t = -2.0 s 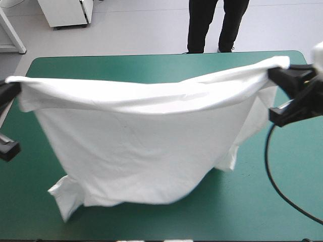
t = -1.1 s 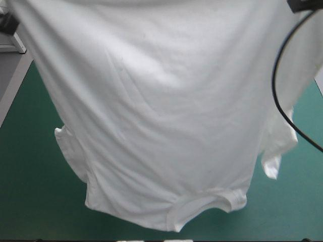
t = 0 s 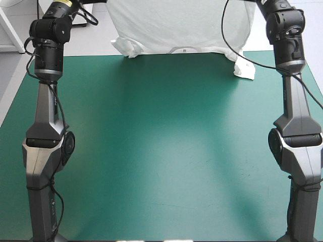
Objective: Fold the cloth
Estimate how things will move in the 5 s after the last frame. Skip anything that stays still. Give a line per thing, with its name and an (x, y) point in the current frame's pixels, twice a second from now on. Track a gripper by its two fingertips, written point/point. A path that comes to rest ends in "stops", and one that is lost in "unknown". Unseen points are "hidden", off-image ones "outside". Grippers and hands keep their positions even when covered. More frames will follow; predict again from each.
white T-shirt: (182, 23) (179, 44) (177, 64) (174, 84) (177, 107) (178, 130) (181, 142) (182, 145) stops
left gripper: (107, 0)/(107, 1) (105, 38)/(104, 40) (103, 74)/(102, 76) (102, 110)/(100, 112) (97, 149)/(95, 150) (92, 192)/(90, 194) (96, 196)/(86, 202) (94, 141)/(81, 154) (114, 128)/(98, 127) (118, 128)/(104, 126) (116, 126)/(109, 126)
right gripper: (248, 0)/(249, 0) (235, 26)/(236, 28) (234, 64)/(236, 66) (233, 102)/(235, 103) (241, 151)/(243, 152) (250, 191)/(252, 192) (250, 202)/(261, 203) (261, 167)/(278, 164) (245, 129)/(266, 126) (238, 120)/(258, 118) (236, 122)/(254, 119)

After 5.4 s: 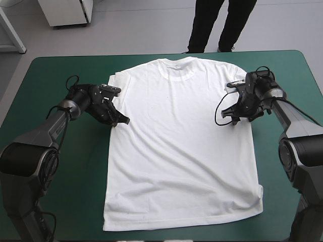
white T-shirt: (182, 145) (182, 145) (182, 144) (178, 137) (176, 106) (175, 77) (176, 58) (178, 86) (178, 105) (179, 115) (178, 123)
left gripper: (115, 125)/(113, 125) (116, 126)/(114, 126) (117, 125)/(115, 125) (102, 96)/(100, 98) (84, 61)/(82, 64) (73, 31)/(71, 35) (91, 21)/(89, 24) (106, 62)/(104, 64) (109, 111)/(106, 112) (107, 141)/(104, 141) (106, 157)/(102, 157)
right gripper: (234, 124)/(251, 120) (238, 122)/(248, 121) (242, 121)/(245, 121) (245, 95)/(247, 95) (258, 54)/(260, 56) (266, 20)/(268, 24) (251, 17)/(253, 20) (242, 70)/(244, 72) (240, 113)/(242, 113) (241, 134)/(245, 134) (242, 148)/(248, 148)

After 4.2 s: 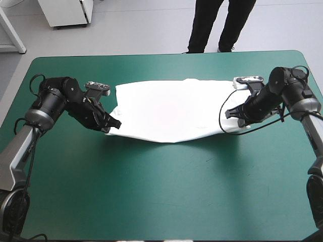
white T-shirt: (179, 109) (179, 118) (178, 127) stops
left gripper: (108, 131)/(105, 132) (107, 147)/(103, 147) (106, 163)/(101, 163) (106, 158)/(98, 156) (107, 149)/(96, 145) (108, 140)/(94, 135) (108, 139)/(100, 137) (109, 138)/(107, 138) (121, 139)/(119, 139) (132, 137)/(129, 138) (131, 113)/(123, 122)
right gripper: (240, 126)/(243, 126) (241, 139)/(246, 139) (243, 153)/(250, 153) (245, 144)/(254, 145) (248, 130)/(258, 132) (251, 117)/(262, 119) (249, 117)/(261, 119) (248, 118)/(260, 120) (247, 118)/(258, 120) (246, 118)/(258, 119) (253, 108)/(267, 109)

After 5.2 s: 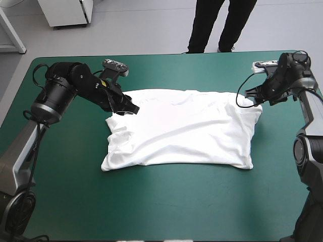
left gripper: (130, 101)/(120, 114) (130, 101)/(120, 114) (130, 100)/(119, 114) (126, 98)/(116, 113) (121, 96)/(111, 113) (118, 95)/(108, 113) (109, 98)/(98, 116) (108, 133)/(96, 145) (117, 159)/(94, 152) (118, 163)/(103, 156) (118, 162)/(115, 161)
right gripper: (256, 104)/(272, 104) (252, 109)/(266, 110) (252, 107)/(258, 108) (243, 101)/(246, 101) (222, 100)/(225, 100) (214, 114)/(216, 114) (215, 111)/(226, 109) (236, 135)/(255, 129) (248, 153)/(270, 146) (247, 157)/(268, 150) (243, 159)/(262, 154)

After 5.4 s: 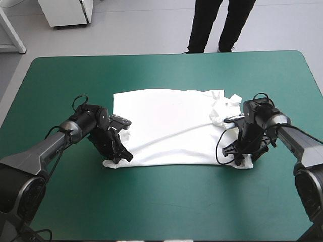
white T-shirt: (177, 129) (177, 129) (175, 129) (172, 126) (172, 118) stops
left gripper: (118, 162)/(115, 161) (118, 162)/(115, 161) (107, 151)/(104, 151) (102, 146)/(98, 146) (106, 123)/(103, 123) (116, 113)/(112, 113) (116, 109)/(108, 108) (120, 107)/(108, 104) (137, 106)/(127, 104) (159, 106)/(155, 105) (172, 114)/(169, 114)
right gripper: (237, 164)/(254, 159) (239, 163)/(242, 162) (242, 159)/(244, 158) (247, 139)/(249, 139) (240, 115)/(242, 114) (229, 106)/(232, 106) (227, 107)/(234, 105) (236, 100)/(251, 98) (244, 103)/(261, 101) (247, 113)/(264, 110) (243, 109)/(262, 108)

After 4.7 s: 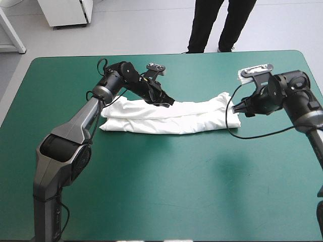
white T-shirt: (171, 116) (171, 116) (171, 116) (171, 116) (171, 116) (170, 116) (170, 112) (170, 110) (162, 110) (150, 112) (142, 113)
left gripper: (167, 105)/(164, 105) (174, 118)/(171, 118) (175, 120)/(173, 120) (175, 120)/(173, 120) (175, 120)/(173, 120) (175, 120)/(173, 120) (175, 120)/(172, 120) (172, 116)/(169, 116) (160, 104)/(157, 105) (145, 90)/(143, 92) (135, 81)/(133, 84)
right gripper: (248, 116)/(265, 113) (240, 106)/(261, 106) (229, 110)/(248, 113) (226, 113)/(239, 116) (226, 114)/(232, 116) (224, 113)/(227, 115) (223, 99)/(225, 102) (223, 94)/(225, 96) (199, 93)/(201, 96) (166, 94)/(167, 97) (143, 94)/(145, 97)

